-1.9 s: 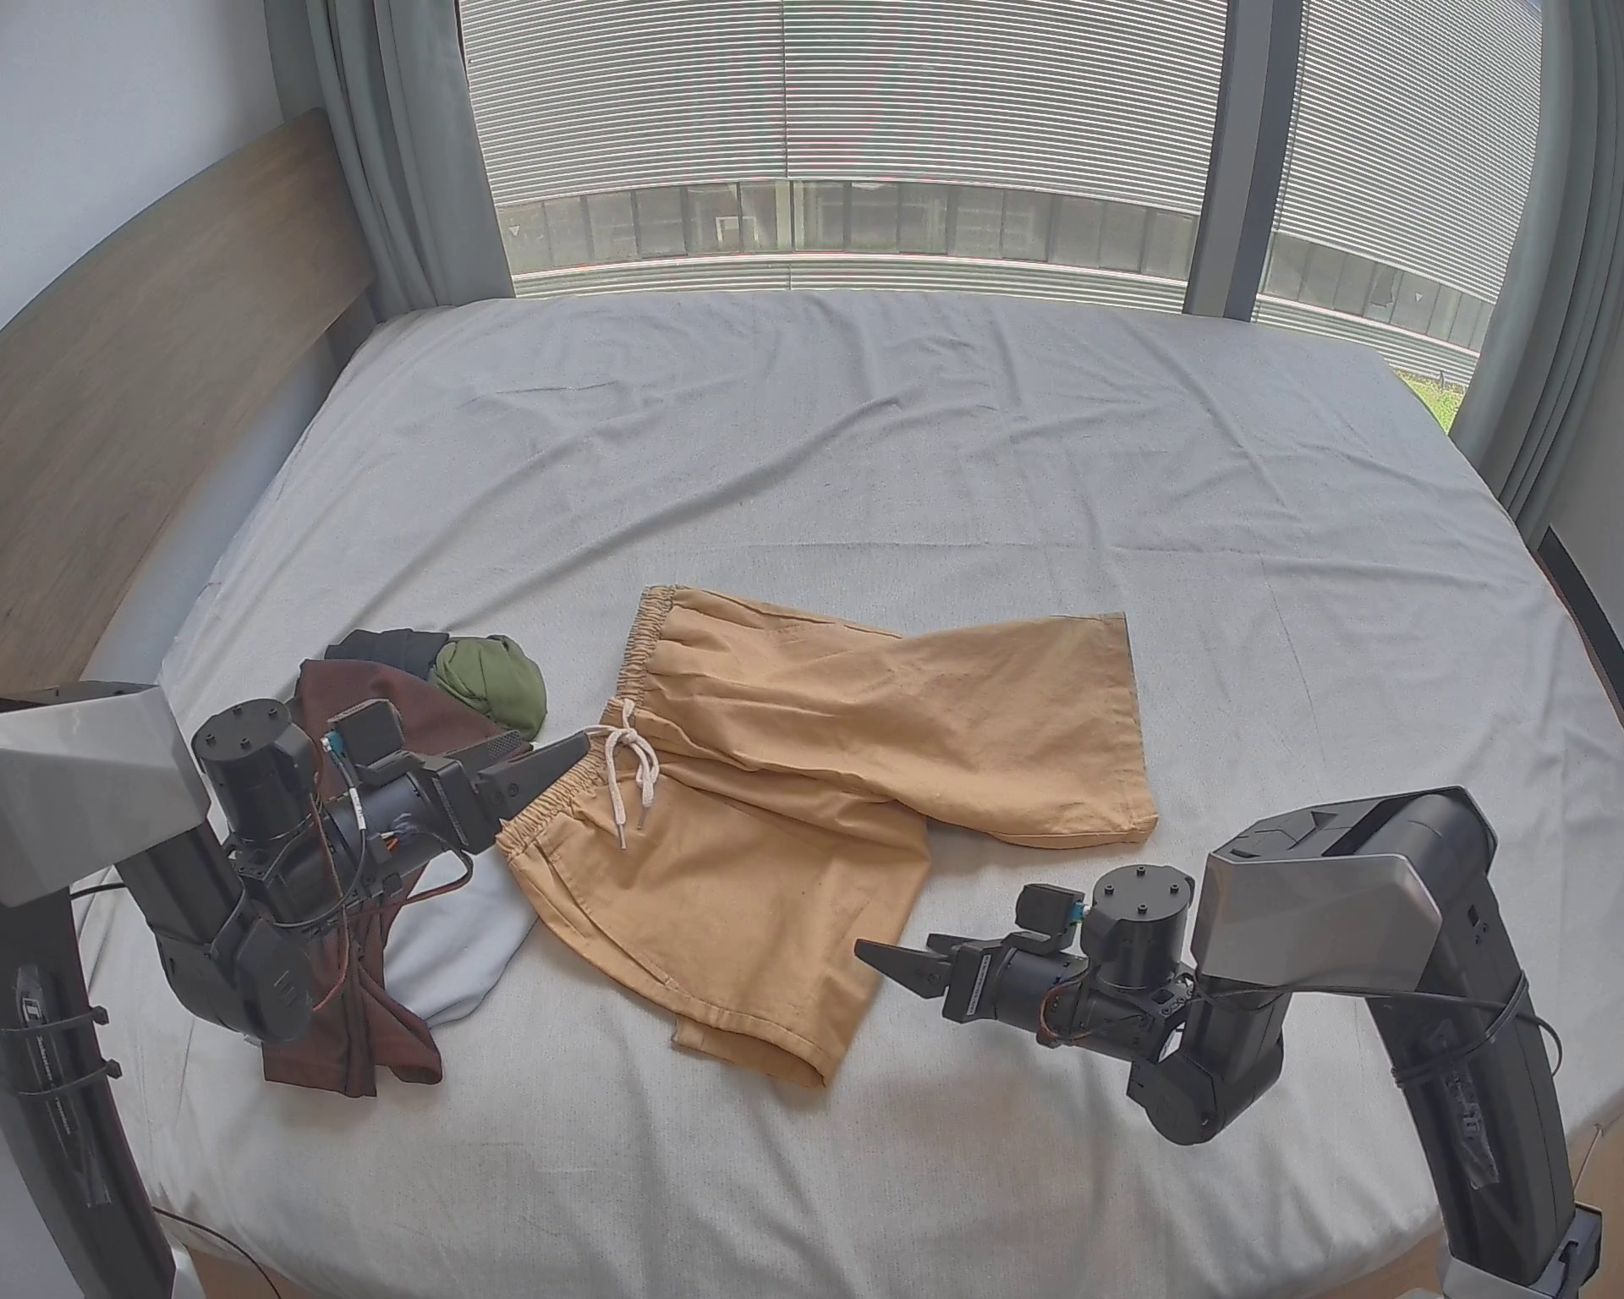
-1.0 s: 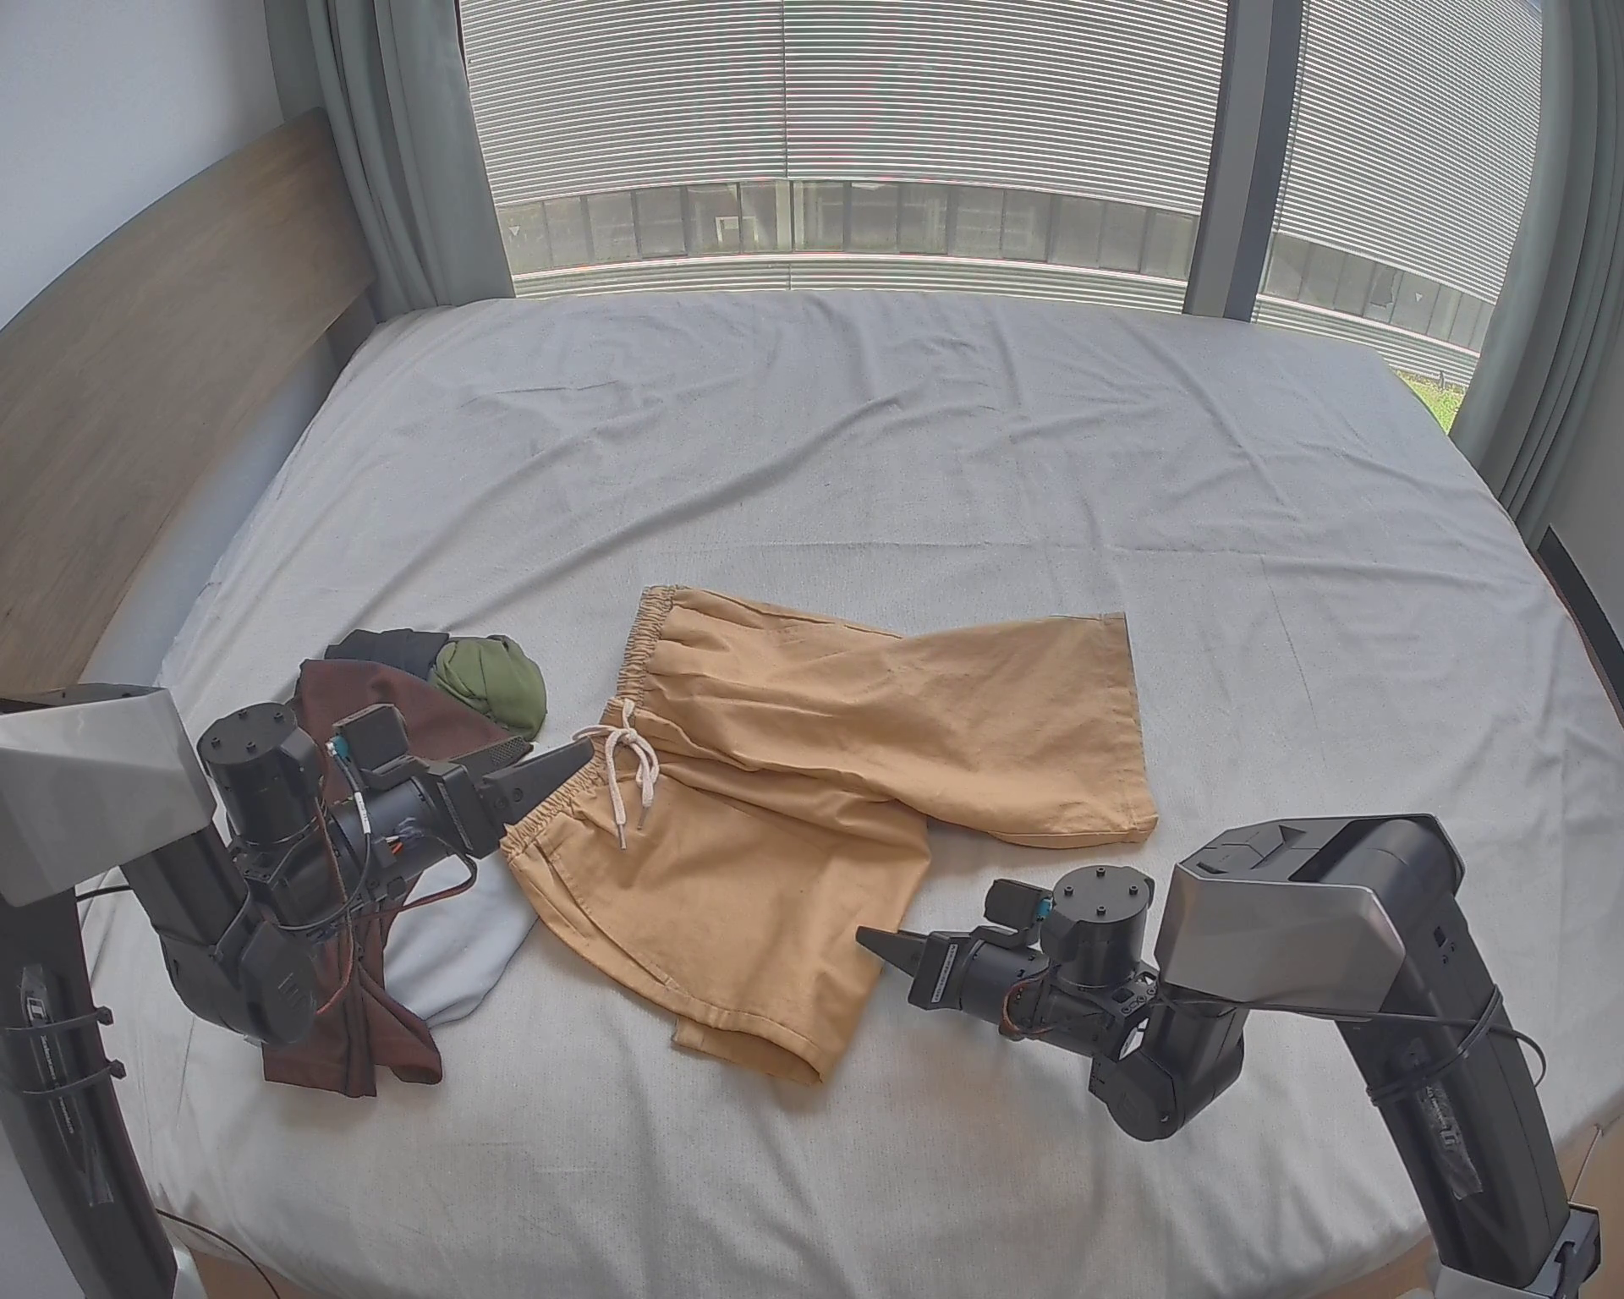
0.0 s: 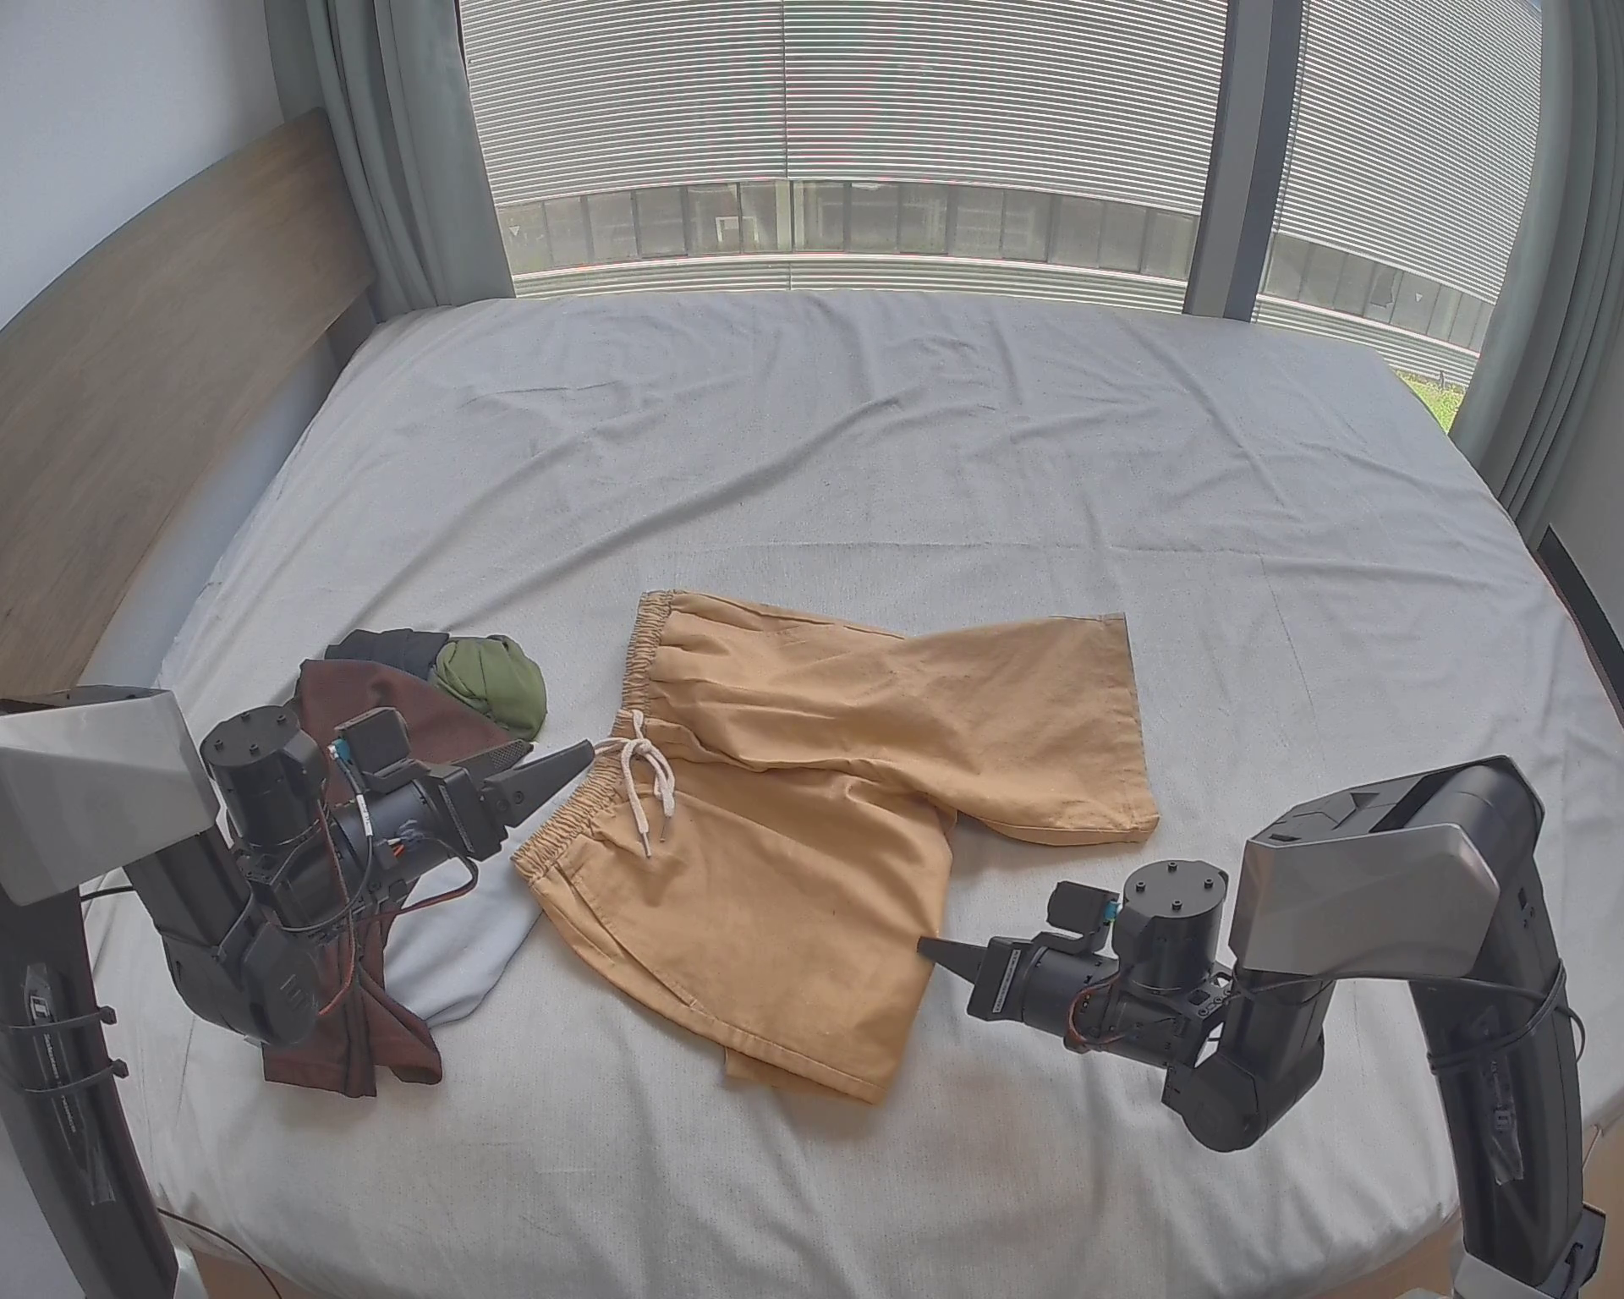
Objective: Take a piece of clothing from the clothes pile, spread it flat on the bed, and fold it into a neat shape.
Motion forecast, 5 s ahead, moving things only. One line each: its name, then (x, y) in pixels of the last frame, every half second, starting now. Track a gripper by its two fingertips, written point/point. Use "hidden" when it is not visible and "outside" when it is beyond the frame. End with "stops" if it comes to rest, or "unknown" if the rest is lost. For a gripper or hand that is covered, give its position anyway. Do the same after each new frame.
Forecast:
tan drawstring shorts: (820, 809) (816, 786) (815, 767) stops
robot's right gripper: (924, 935)/(928, 936) (870, 857)/(873, 857) (812, 788)/(815, 789) (787, 742)/(790, 744) (782, 729)/(785, 730) (785, 741)/(788, 742) (749, 697)/(819, 724) (716, 789)/(795, 810) (670, 851)/(750, 873) (654, 898)/(734, 918) (619, 899)/(700, 919)

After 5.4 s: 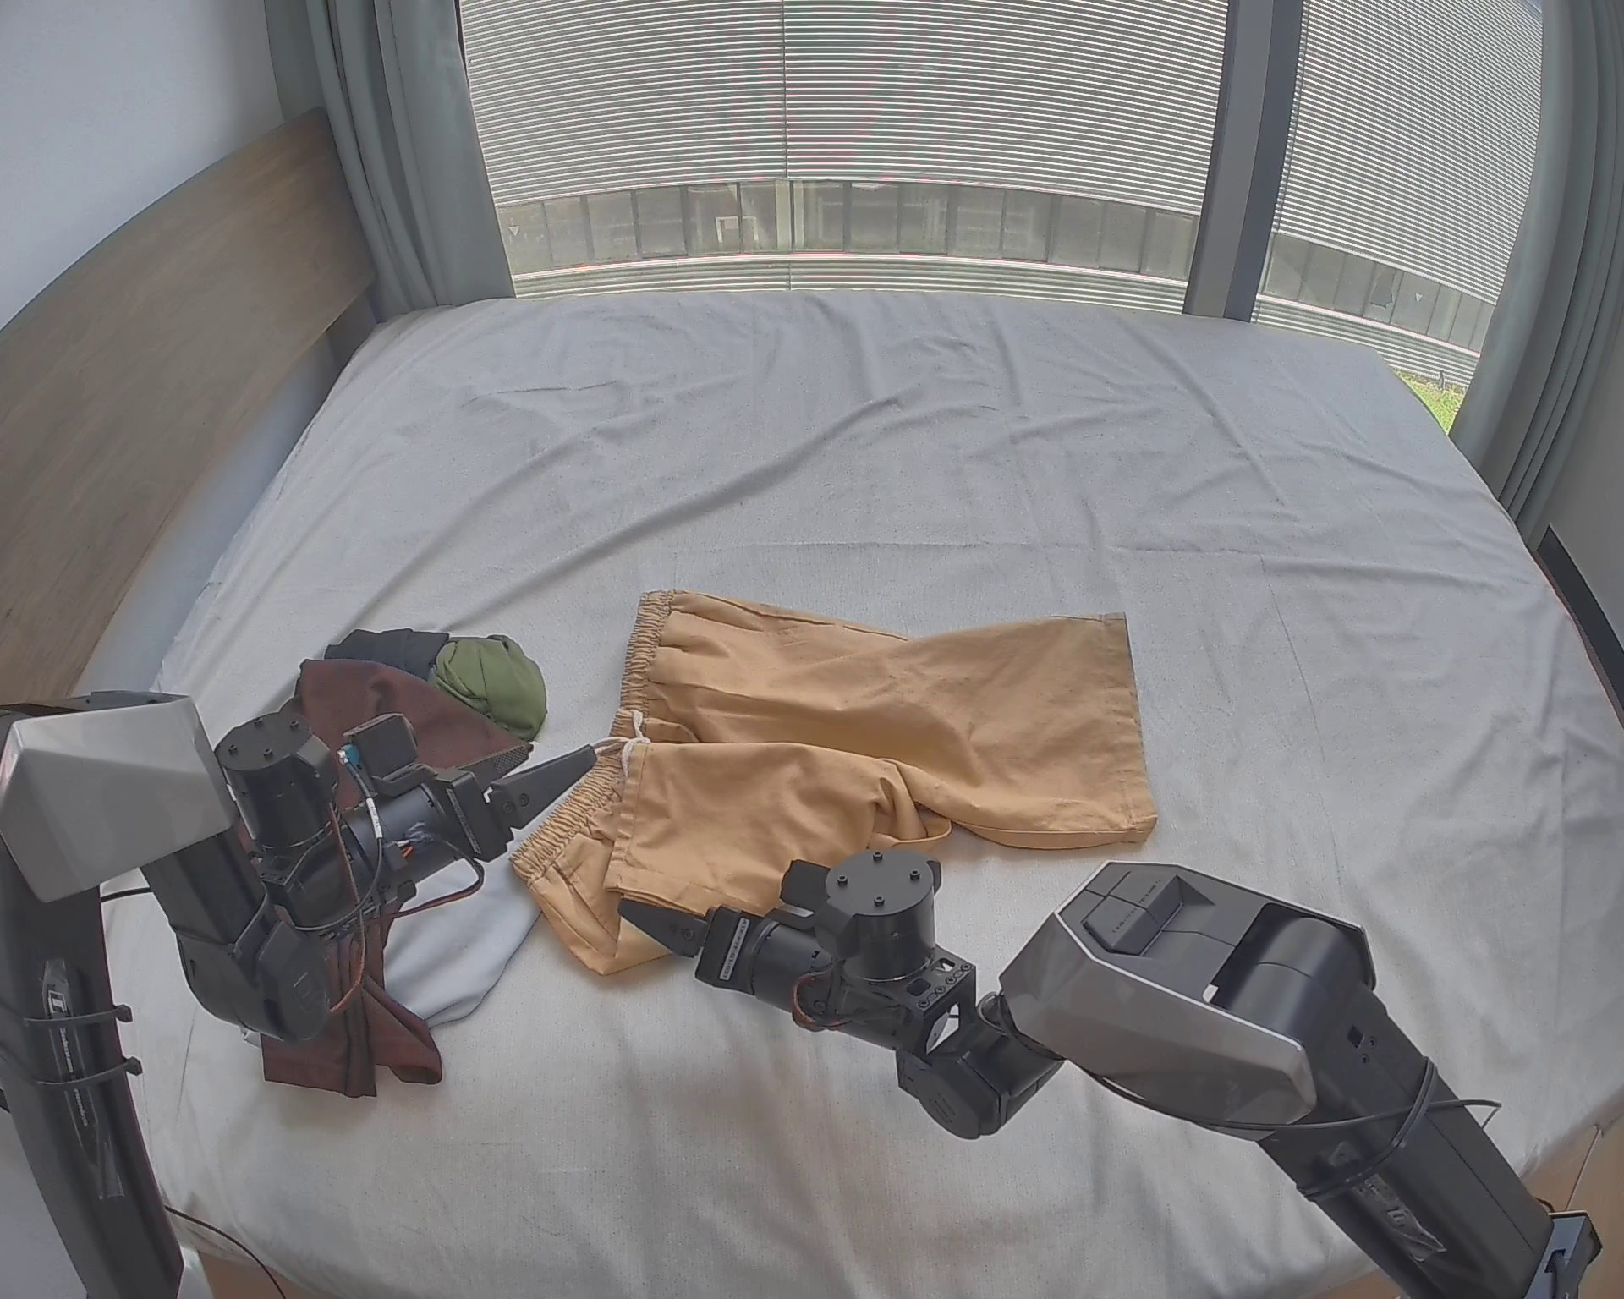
robot's right gripper: (624, 895)/(703, 917) (660, 859)/(736, 885) (645, 866)/(717, 901) (665, 849)/(735, 887) (712, 870)/(716, 872) (755, 841)/(759, 843) (750, 814)/(830, 836) (692, 832)/(783, 818) (695, 887)/(779, 820) (701, 896)/(772, 836) (730, 853)/(735, 850)

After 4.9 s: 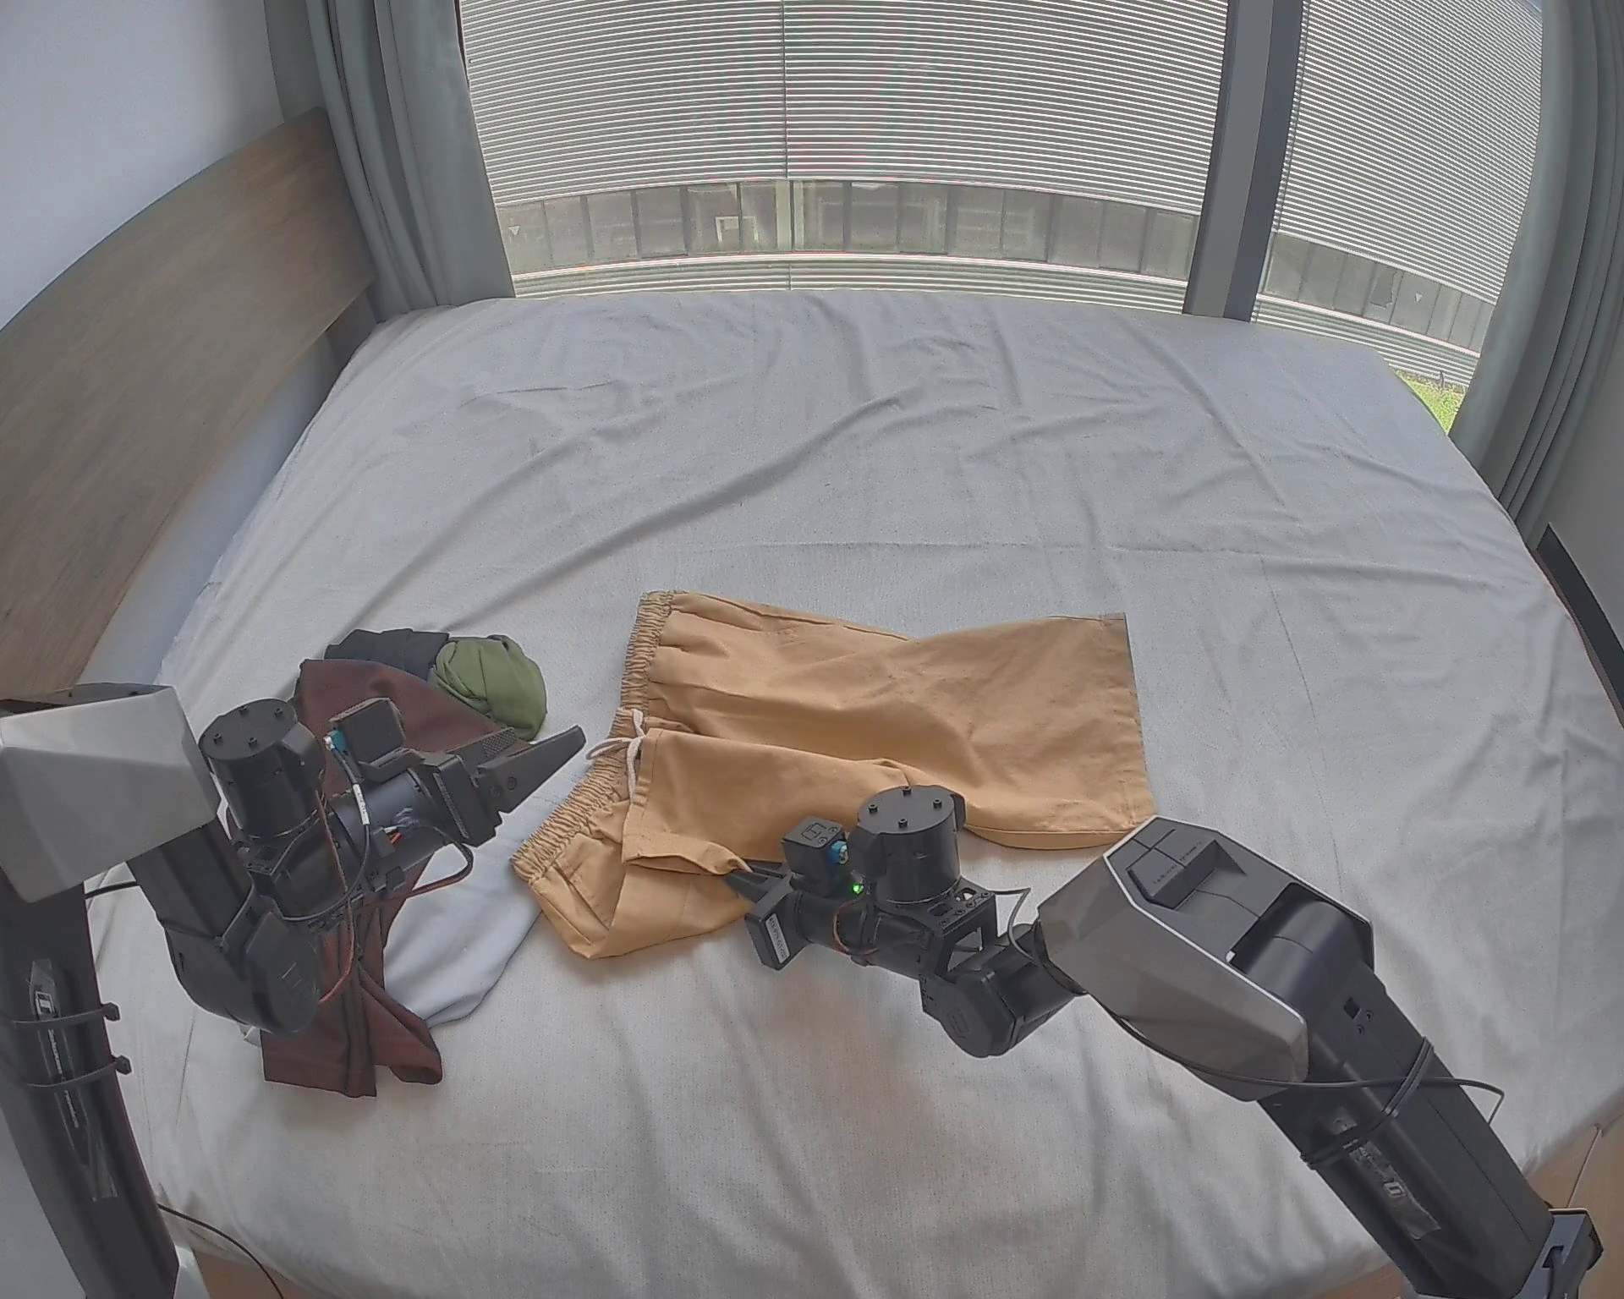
tan drawstring shorts: (817, 759) (827, 751) (835, 752) (835, 754) (835, 754) (835, 754) (837, 754) (845, 756) (850, 765) (853, 778) (851, 784)
robot's right gripper: (728, 861)/(733, 857) (786, 813)/(791, 810) (801, 811)/(814, 802) (762, 846)/(857, 788) (764, 831)/(849, 780) (815, 796)/(819, 793) (920, 765)/(924, 762) (1028, 709)/(1033, 707) (1087, 690)/(1091, 687) (1084, 796)/(1088, 793) (1038, 862)/(1042, 858)

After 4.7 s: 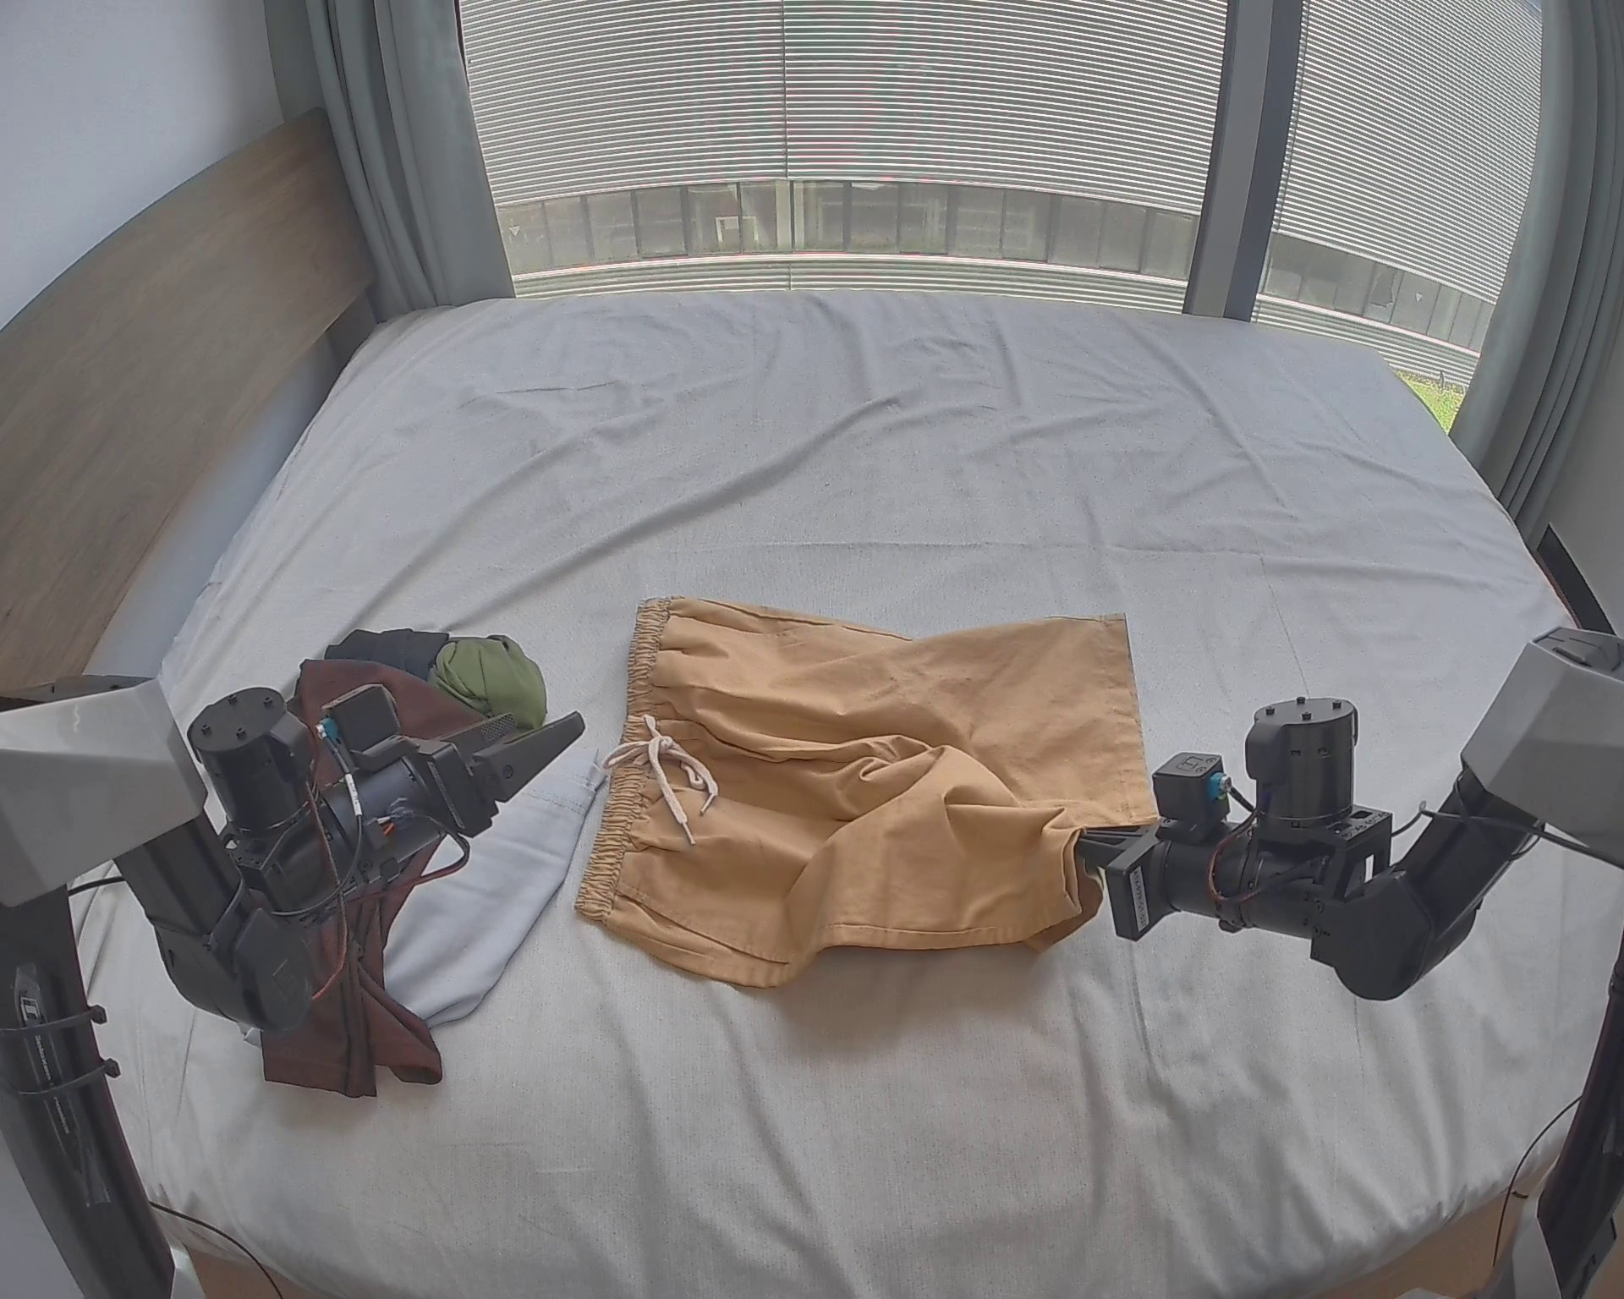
robot's right gripper: (1077, 831)/(1081, 828) (998, 870)/(1002, 867) (912, 913)/(916, 910) (887, 1004)/(979, 935) (955, 1035)/(1051, 963) (1022, 1013)/(1115, 952) (1009, 980)/(1097, 929) (1043, 938)/(1048, 935) (1105, 894)/(1110, 892) (1149, 841)/(1154, 839) (1133, 822)/(1223, 802)

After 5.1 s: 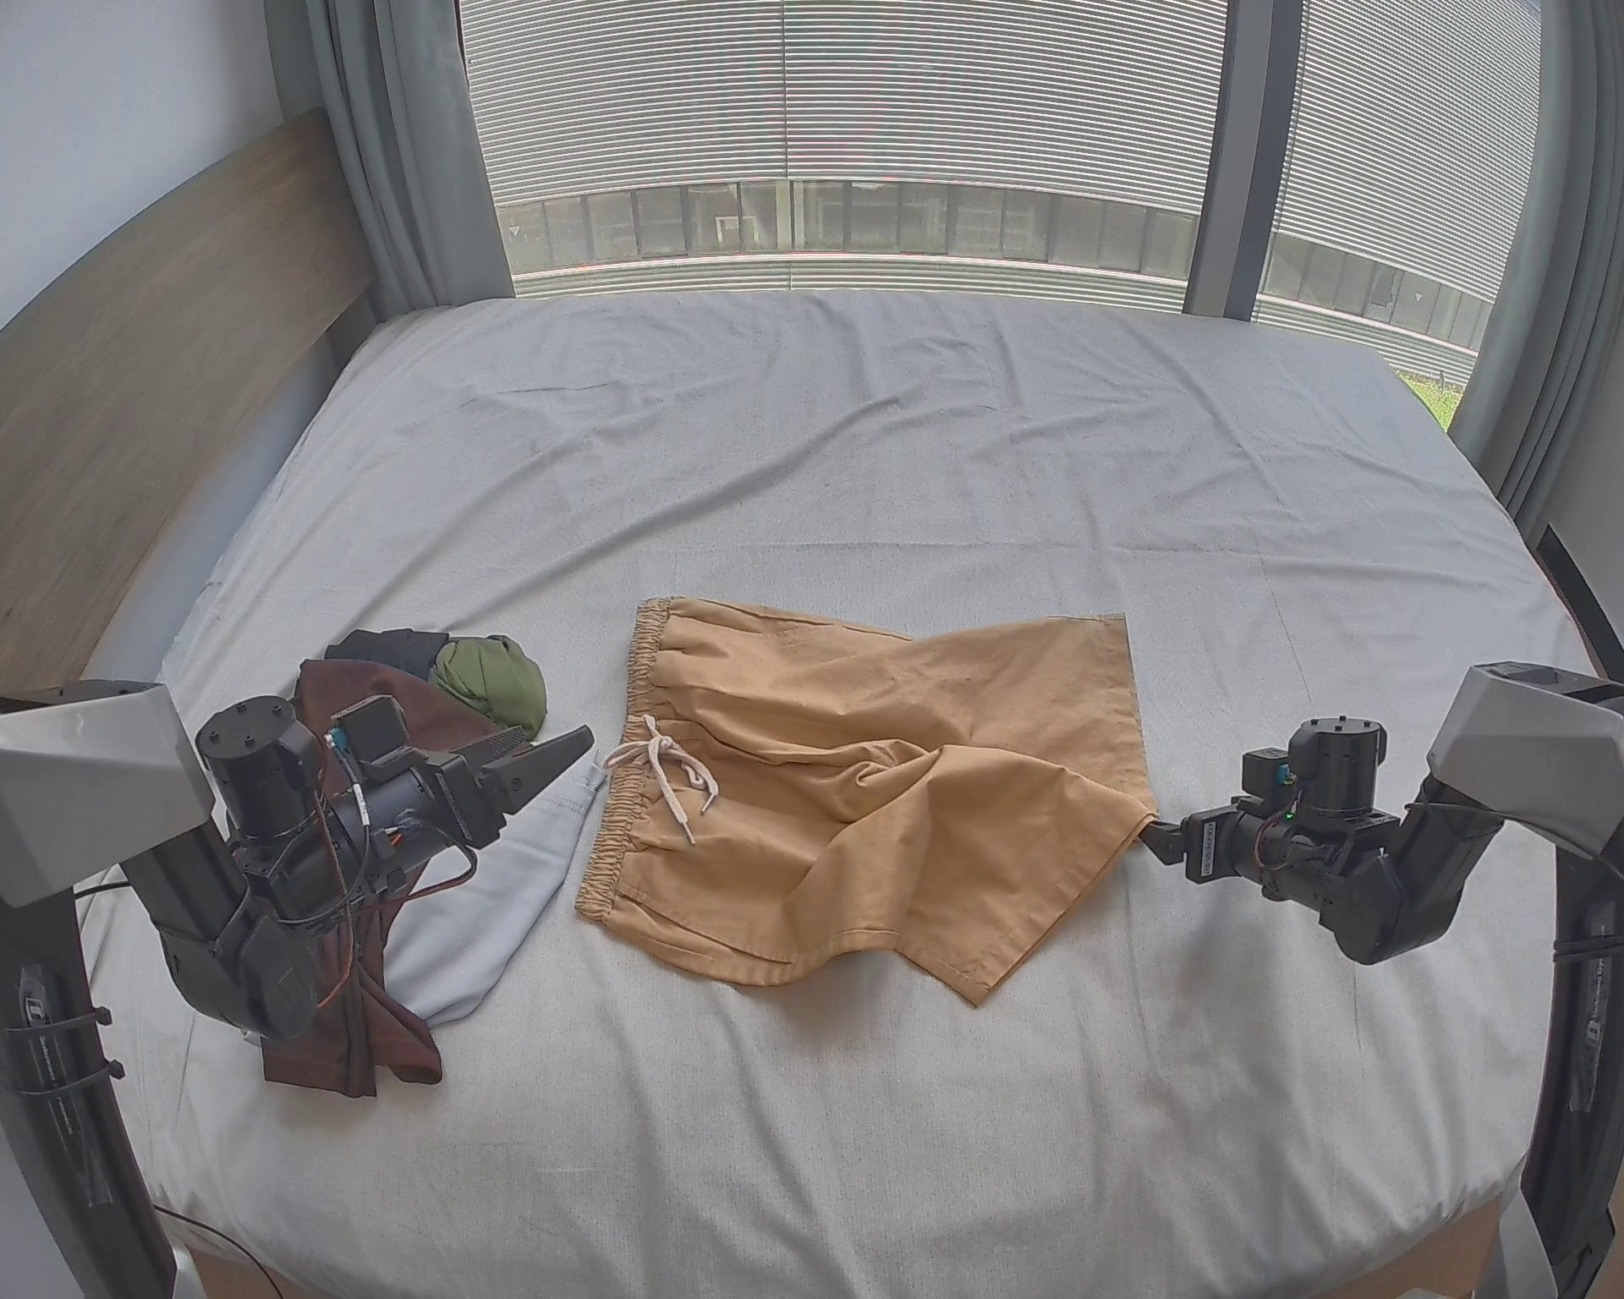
robot's left gripper: (519, 731)/(584, 735) (520, 735)/(584, 739) (516, 735)/(581, 739) (527, 744)/(592, 750) (528, 750)/(594, 756) (529, 749)/(594, 754) (524, 747)/(589, 752) (535, 789)/(600, 792) (560, 854)/(621, 843) (568, 885)/(632, 868) (583, 894)/(648, 878)
robot's right gripper: (1143, 815)/(1234, 796) (1165, 855)/(1259, 830) (1020, 879)/(1114, 894) (936, 943)/(1028, 967) (918, 948)/(1008, 979) (907, 952)/(998, 983) (960, 964)/(966, 966) (999, 980)/(1005, 982) (1042, 975)/(1048, 977) stops

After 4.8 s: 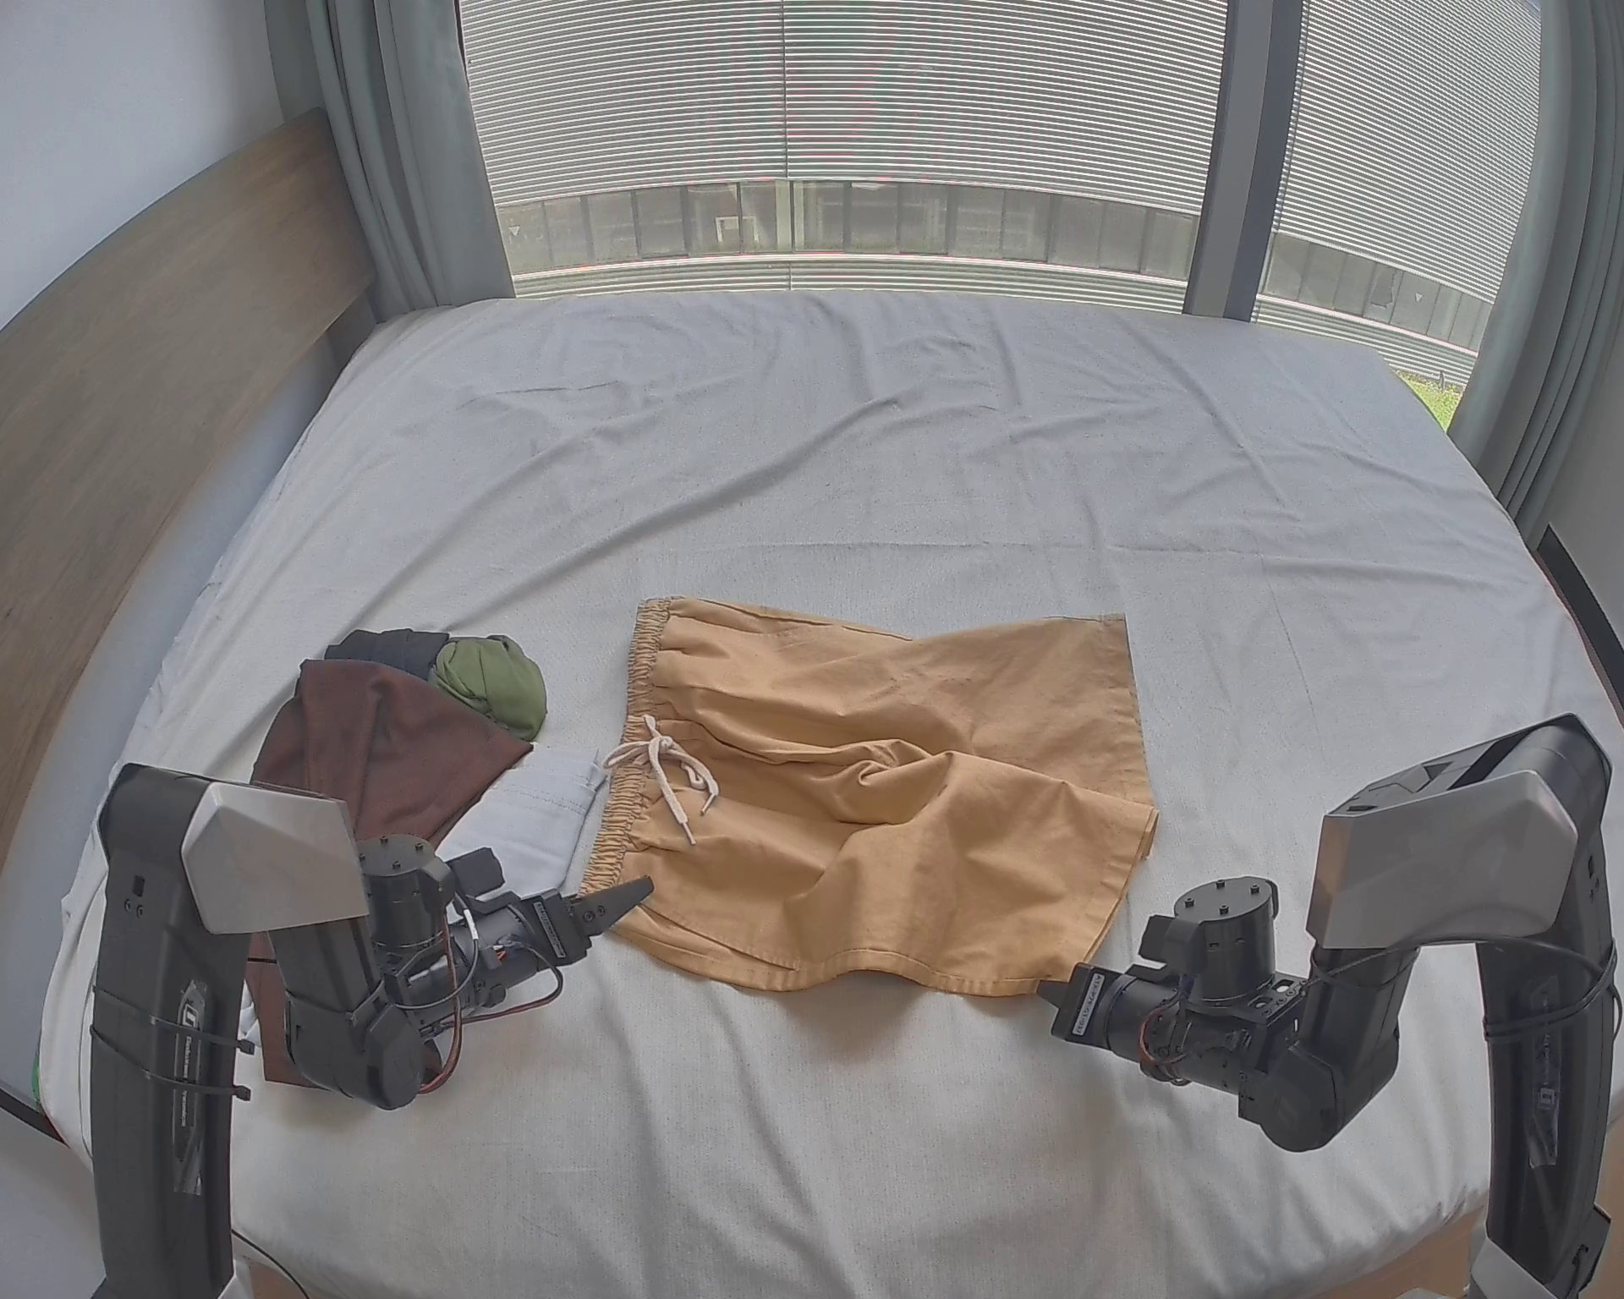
tan drawstring shorts: (870, 799) (873, 799) (875, 804) (883, 831) (889, 853) (891, 865) stops
robot's left gripper: (579, 898)/(645, 882) (597, 887)/(623, 881) (598, 886)/(602, 885) (561, 889)/(565, 888) (557, 931)/(560, 930) (555, 975)/(559, 974) (537, 972)/(580, 969) (533, 966)/(600, 966) (547, 967)/(615, 971) stops
robot's right gripper: (1043, 978)/(1049, 980) (1044, 979)/(1050, 980) (1057, 987)/(1063, 988) (1118, 1022)/(1124, 1022) (1144, 1063)/(1149, 1063) (1150, 1087)/(1156, 1086) (1148, 1091)/(1160, 1090) (1143, 980)/(1224, 984) (1148, 870)/(1207, 919) (1122, 849)/(1174, 909) (1150, 849)/(1152, 852)

